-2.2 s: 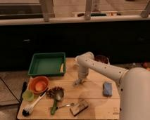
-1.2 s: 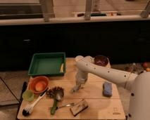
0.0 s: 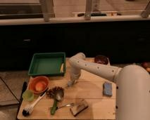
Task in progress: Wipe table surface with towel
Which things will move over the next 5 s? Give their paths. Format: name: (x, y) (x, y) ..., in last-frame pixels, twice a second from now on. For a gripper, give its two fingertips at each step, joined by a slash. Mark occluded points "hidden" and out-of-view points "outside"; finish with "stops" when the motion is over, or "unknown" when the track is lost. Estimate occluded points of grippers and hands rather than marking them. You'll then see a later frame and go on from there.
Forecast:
small gray towel: (72, 83) (73, 88) (78, 85) (77, 82) (76, 83) (79, 84) (80, 85) (78, 85) (77, 86) stops
robot's right gripper: (73, 84)/(72, 83) (75, 88)/(74, 87) (82, 85)/(82, 84) (79, 82)/(78, 81) (75, 85)/(74, 85) (80, 86)/(80, 86) (81, 84)/(80, 83) (79, 84)/(78, 83) (79, 87)/(78, 86) stops

